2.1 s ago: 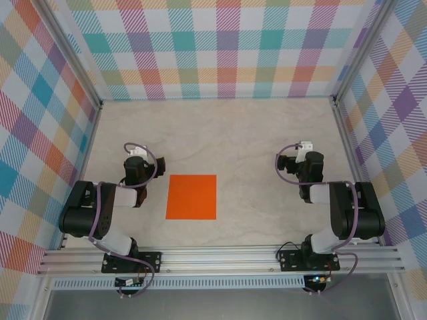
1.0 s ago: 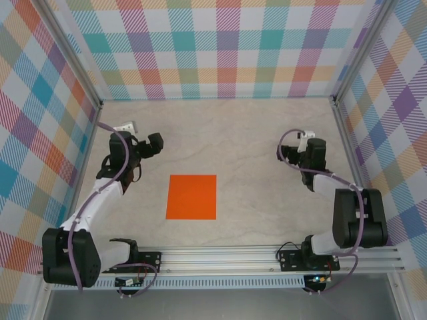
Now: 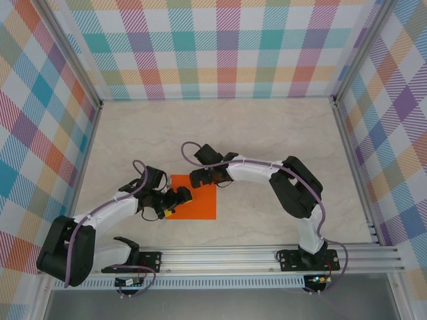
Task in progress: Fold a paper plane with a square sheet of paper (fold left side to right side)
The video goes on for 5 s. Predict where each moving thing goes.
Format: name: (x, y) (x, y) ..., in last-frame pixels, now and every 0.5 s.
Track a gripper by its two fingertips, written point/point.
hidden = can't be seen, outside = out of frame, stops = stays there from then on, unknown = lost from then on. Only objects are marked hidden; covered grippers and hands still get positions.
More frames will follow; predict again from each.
orange square paper sheet: (191, 197) (191, 196) (191, 195) (208, 182) (233, 159) (241, 154) (243, 155) (241, 171) (234, 178) (229, 171) (233, 170)
robot's left gripper: (175, 211)/(191, 200) (175, 211)/(192, 201) (175, 210)/(192, 201) (170, 188)/(188, 180) (184, 163)/(200, 162) (202, 140)/(209, 149) (219, 151)/(219, 151) (222, 171)/(222, 171) (215, 167)/(215, 167) (212, 163)/(212, 163) (217, 160)/(224, 158)
robot's right gripper: (197, 181)/(218, 176) (194, 184)/(214, 178) (197, 191)/(208, 188) (215, 180)/(218, 179) (246, 156)/(248, 155) (254, 151)/(255, 149) (254, 147)/(255, 145) (263, 154)/(285, 153) (248, 170)/(260, 174) (239, 164)/(243, 166) (240, 169)/(244, 170)

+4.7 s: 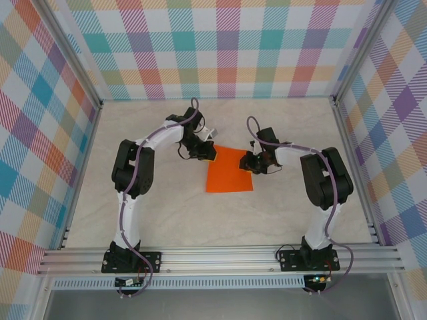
orange square paper sheet: (230, 170) (235, 169) (237, 169) stops
robot's left gripper: (214, 160)/(214, 160) (221, 157)/(228, 153) (227, 153)/(234, 147) (230, 156)/(236, 150) (230, 154)/(237, 149) (229, 155)/(236, 149) (218, 159)/(228, 153) (226, 168)/(234, 163) stops
robot's right gripper: (240, 168)/(244, 170) (239, 168)/(243, 170) (238, 168)/(243, 170) (240, 166)/(246, 168) (242, 156)/(248, 161) (242, 166)/(242, 166) (245, 169)/(245, 170) (245, 173)/(246, 174) (245, 173)/(249, 175) (253, 173)/(262, 177) (259, 177)/(264, 178)

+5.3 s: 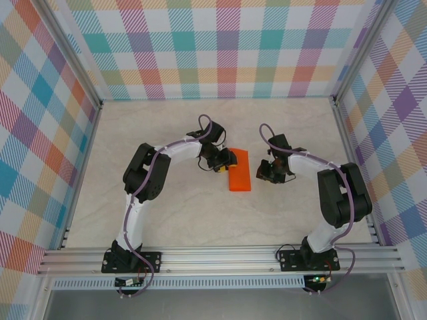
robot's right gripper: (259, 177)/(264, 179) (256, 176)/(260, 178) (255, 175)/(259, 177) (254, 175)/(258, 176) (252, 173)/(253, 174) (247, 177)/(248, 177) (253, 170)/(254, 170) (252, 171)/(253, 171) (247, 179)/(248, 179) stops

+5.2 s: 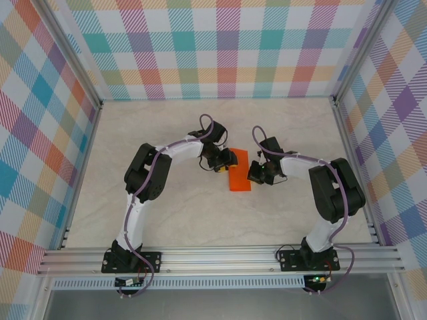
robot's left gripper: (228, 170)/(236, 167) (227, 170)/(236, 166) (223, 168)/(234, 164) (239, 163)/(241, 162) (236, 175)/(238, 174) (232, 173)/(235, 172) (218, 167)/(222, 166) (232, 159)/(234, 158) (230, 161)/(232, 160) (226, 149)/(229, 148) (217, 148)/(220, 146)

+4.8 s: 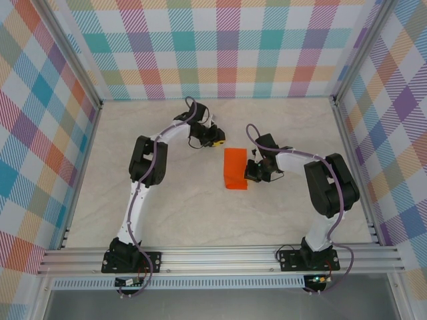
robot's left gripper: (222, 143)/(225, 141) (220, 142)/(224, 140) (232, 165)/(236, 164) (233, 166)/(236, 165) (233, 166)/(236, 165) (232, 170)/(237, 169) (232, 174)/(237, 173) (230, 185)/(234, 185) (227, 201)/(232, 201) (229, 182)/(234, 182) (230, 186)/(234, 186)
robot's right gripper: (246, 179)/(246, 179) (246, 179)/(246, 179) (246, 179)/(246, 179) (246, 170)/(247, 170) (242, 156)/(242, 156) (241, 157)/(241, 157) stops

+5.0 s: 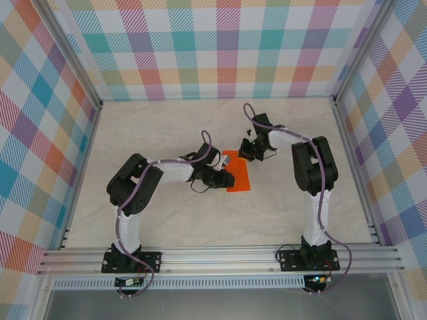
robot's left gripper: (230, 186)/(234, 186) (226, 195)/(230, 196) (220, 176)/(228, 175) (224, 162)/(229, 160) (224, 161)/(229, 159) (224, 162)/(229, 160) (217, 154)/(228, 153) (229, 185)/(244, 194) (233, 180)/(249, 191) (238, 181)/(243, 184) (241, 186)/(241, 186)
robot's right gripper: (239, 158)/(239, 158) (239, 159)/(239, 159) (239, 149)/(250, 153) (247, 177)/(267, 183) (245, 178)/(264, 186) (236, 170)/(248, 178) (235, 165)/(242, 171) (234, 161)/(240, 166) (233, 160)/(239, 165) (234, 161)/(240, 166) (242, 148)/(253, 156)

